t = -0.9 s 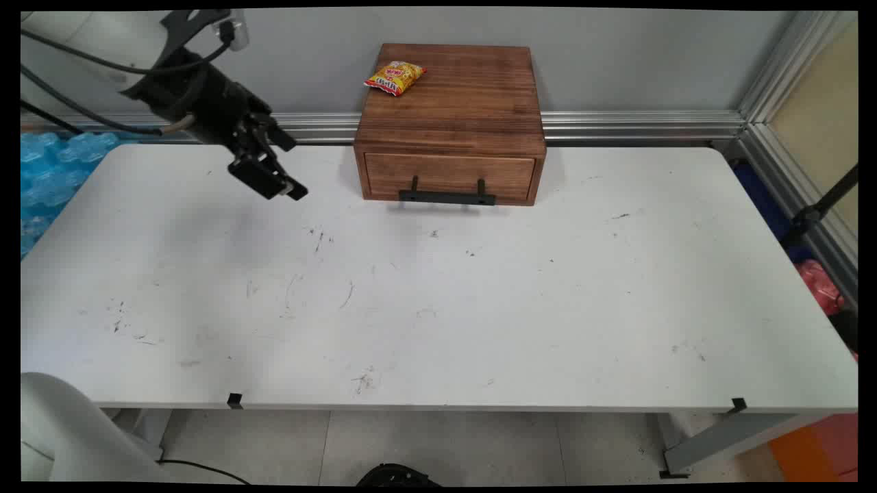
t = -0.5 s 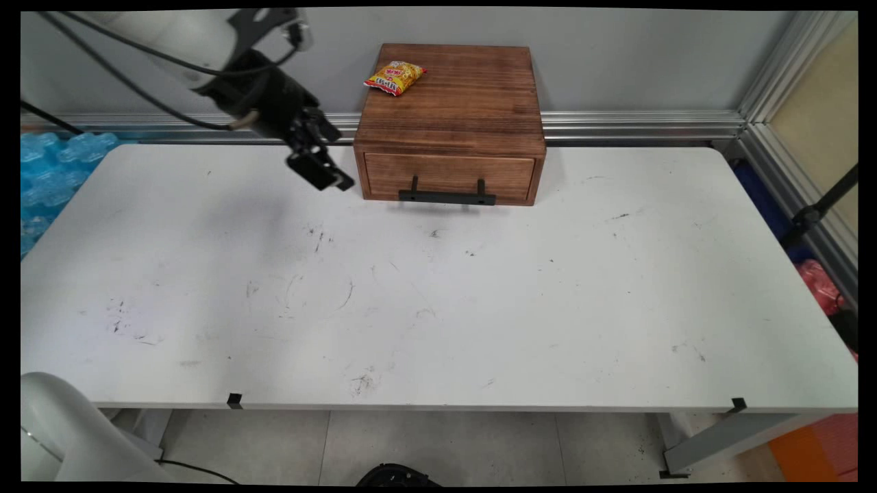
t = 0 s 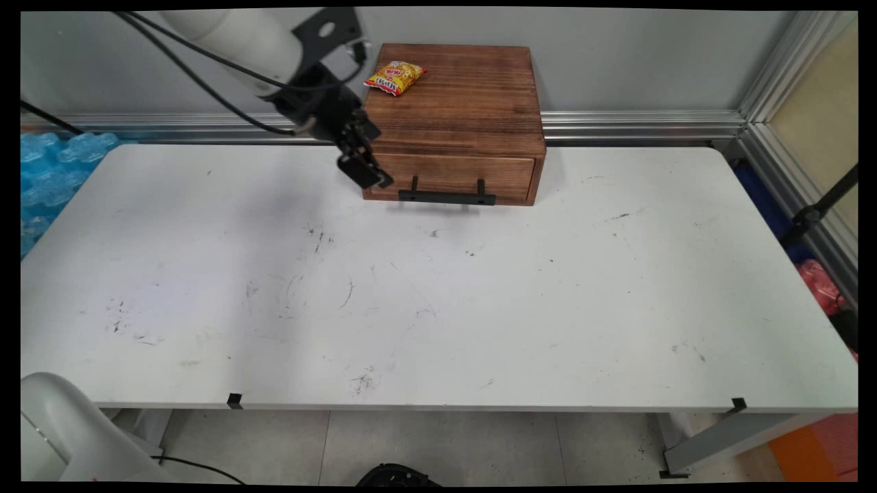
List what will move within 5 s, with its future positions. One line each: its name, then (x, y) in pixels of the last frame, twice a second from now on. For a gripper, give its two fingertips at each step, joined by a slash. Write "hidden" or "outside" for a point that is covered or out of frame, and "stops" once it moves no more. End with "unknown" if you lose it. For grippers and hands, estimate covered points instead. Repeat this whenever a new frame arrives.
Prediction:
black robot gripper: (388, 182)/(375, 133) (420, 192)/(414, 144) (436, 208)/(432, 162) (444, 219)/(441, 174) (448, 227)/(447, 183) (447, 232)/(444, 190) (445, 235)/(442, 192) (445, 237)/(442, 195) (444, 240)/(441, 197) (444, 245)/(441, 202) (443, 253)/(441, 210)

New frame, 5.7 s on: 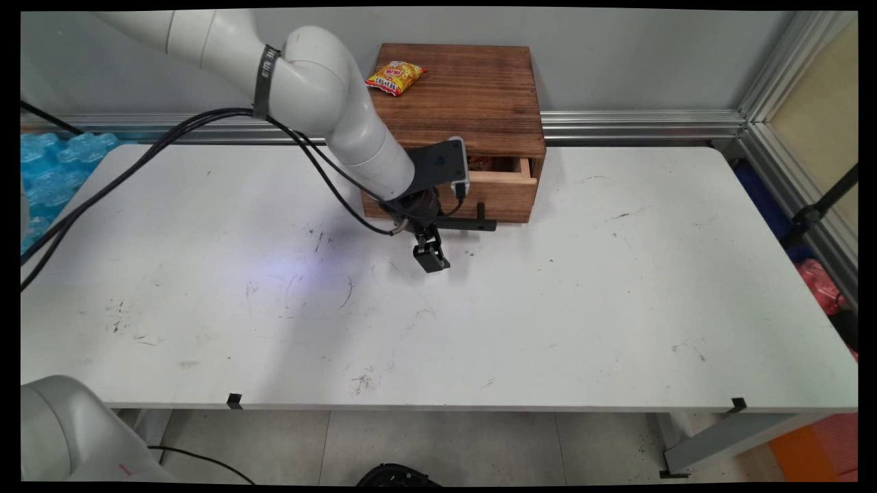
wooden drawer with black handle: (449, 153) (449, 161) (449, 168) (449, 176) (449, 184) (449, 192) (449, 202) (449, 214) (449, 224) (449, 229) (449, 234)
blue cardboard box: hidden hidden hidden (446, 166) (445, 175) (444, 184) (442, 193) (441, 205) (441, 214) (441, 219) (441, 223)
orange and black snack packet: hidden hidden hidden (473, 182) (473, 191) (473, 199) (473, 209) (473, 221) (473, 231) (473, 235) (473, 240)
black robot gripper: (443, 266)/(440, 220) (439, 277)/(436, 231) (435, 288)/(433, 241) (432, 300)/(430, 251) (432, 313)/(430, 263) (432, 327)/(429, 274) (431, 342)/(429, 287) (430, 361)/(427, 303) (429, 375)/(426, 316) (428, 383)/(425, 323) (428, 390)/(425, 330)

